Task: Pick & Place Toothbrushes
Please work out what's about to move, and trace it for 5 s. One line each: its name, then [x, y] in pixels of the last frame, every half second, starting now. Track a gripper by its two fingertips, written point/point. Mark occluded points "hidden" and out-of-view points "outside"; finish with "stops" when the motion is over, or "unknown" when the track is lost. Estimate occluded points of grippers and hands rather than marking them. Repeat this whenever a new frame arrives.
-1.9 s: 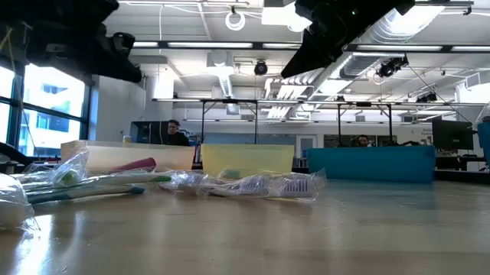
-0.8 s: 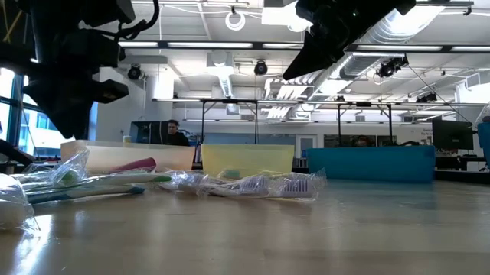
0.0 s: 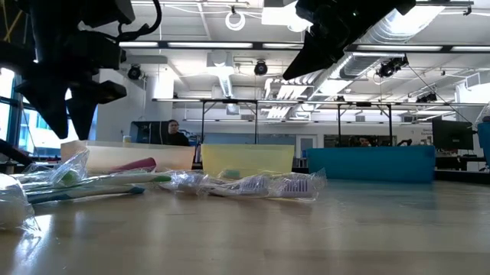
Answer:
wrapped green and white toothbrush: [86, 178] [86, 178] [86, 178] [86, 178] [89, 176] [99, 164] [120, 130] [161, 72] [205, 39] [216, 25] [219, 14]
robot's left gripper: [82, 138]/[64, 136] [74, 140]/[55, 138] [56, 167]/[34, 166] [56, 186]/[34, 187] [51, 186]/[46, 186] [63, 174]/[61, 174] [80, 137]/[78, 137] [138, 88]/[137, 87] [187, 60]/[186, 60] [205, 44]/[204, 43] [220, 16]/[220, 15]
robot's right gripper: [284, 78]/[284, 78] [284, 78]/[284, 78] [284, 78]/[284, 78] [285, 78]/[285, 78] [285, 78]/[285, 78] [285, 78]/[285, 78] [286, 79]/[286, 79] [288, 82]/[288, 82] [288, 81]/[288, 81] [286, 78]/[286, 78] [260, 35]/[260, 35]

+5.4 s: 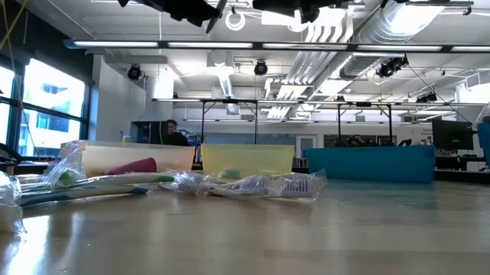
wrapped green and white toothbrush: [222, 5] [223, 17] [224, 16] [229, 19] [236, 22] [235, 21] [235, 21] [235, 21] [235, 23] [235, 28] [242, 34]
robot's left gripper: [218, 16]/[218, 16] [217, 32]/[216, 32] [219, 30]/[218, 30] [221, 39]/[221, 38] [228, 38]/[228, 37] [227, 39]/[227, 38] [228, 39]/[227, 38] [228, 39]/[227, 38] [231, 42]/[225, 38] [231, 42]/[225, 38] [219, 39]/[212, 39]
robot's right gripper: [255, 4]/[255, 4] [257, 10]/[258, 11] outside/[245, 9] outside outside/[242, 3] outside/[241, 1] outside/[241, 0] outside/[241, 0] [240, 4]/[240, 5] [240, 8]/[241, 9] [241, 16]/[241, 17]

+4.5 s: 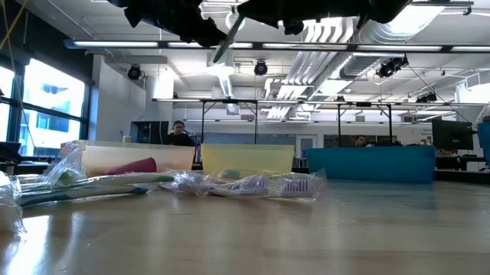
wrapped green and white toothbrush: [235, 28] [242, 34] [248, 53] [253, 85] [251, 131] [253, 145] hidden hidden hidden hidden hidden
robot's left gripper: [231, 42]/[225, 38] [219, 39]/[212, 39] [176, 30]/[166, 32] [143, 23]/[133, 26] [140, 23]/[130, 27] [140, 23]/[130, 26] [140, 27]/[129, 29] stops
robot's right gripper: [240, 8]/[241, 9] [241, 16]/[241, 17] [249, 47]/[250, 48] [251, 77]/[251, 78] [251, 121]/[252, 122] [255, 127]/[258, 130] [253, 121]/[260, 127] [249, 71]/[249, 73] [252, 63]/[252, 63] [254, 75]/[254, 75] [265, 66]/[265, 66]

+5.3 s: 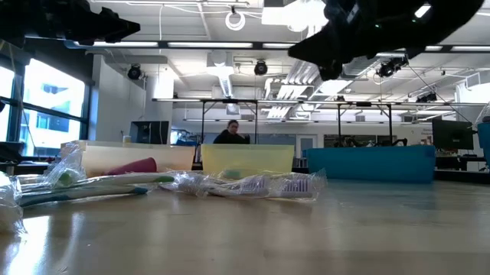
wrapped white toothbrush with green bristles: [271, 179] [271, 179] [271, 179] [271, 179] [271, 179] [271, 179] [271, 179] [271, 179] [271, 179] [271, 179] [275, 165]
robot's left gripper: [140, 29]/[129, 27] [140, 29]/[129, 27] [147, 35]/[143, 34] [146, 31]/[146, 31] [146, 32]/[146, 32] [145, 34]/[145, 34] stops
robot's right gripper: [287, 53]/[287, 53] [315, 60]/[315, 61] [318, 63]/[318, 64] [302, 68]/[302, 68] [258, 106]/[258, 106] [235, 124]/[235, 124] [241, 139]/[241, 137] [232, 162]/[233, 157] [237, 176]/[237, 171] [236, 181]/[236, 179] [236, 182]/[236, 180]

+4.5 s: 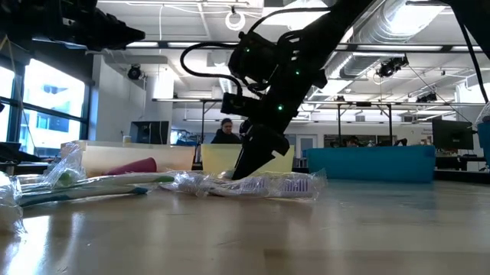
wrapped white toothbrush with green bristles: [271, 179] [275, 165] [279, 151] [272, 95] [256, 82] [243, 85] [242, 89] [248, 98] [248, 117] hidden hidden
robot's left gripper: [145, 37]/[145, 37] [145, 37]/[145, 37] [145, 37]/[145, 37] [145, 37]/[145, 37] [145, 38]/[145, 38] [147, 42]/[147, 42] [150, 55]/[150, 55] [151, 62]/[151, 62] stops
robot's right gripper: [236, 181]/[236, 179] [236, 182]/[236, 180] [236, 150]/[236, 149] [235, 84]/[235, 85] [225, 64]/[227, 65] [220, 60]/[222, 61] [224, 64]/[226, 65] [232, 77]/[233, 78] [230, 96]/[232, 98] [229, 110]/[231, 111] [232, 116]/[234, 117]

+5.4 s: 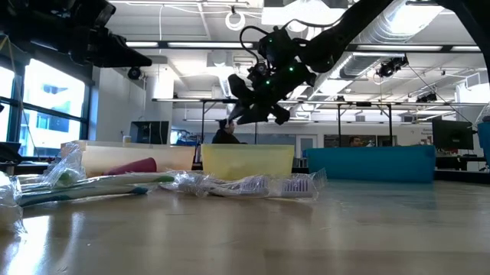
robot's left gripper: [151, 63]/[151, 63] [151, 63]/[151, 63] [150, 67]/[150, 67] [150, 66]/[150, 66] [150, 66]/[150, 66] [154, 68]/[154, 68] [153, 59]/[153, 59] [154, 58]/[154, 58] [156, 69]/[156, 69] [157, 97]/[157, 97] [160, 106]/[160, 106]
robot's right gripper: [234, 116]/[240, 119] [224, 93]/[229, 98] [236, 65]/[236, 66] [247, 73]/[247, 73] [243, 51]/[243, 51] [243, 56]/[243, 56] [240, 55]/[240, 55] [284, 34]/[284, 34] [311, 25]/[311, 25] [310, 28]/[310, 29] [311, 35]/[311, 35]

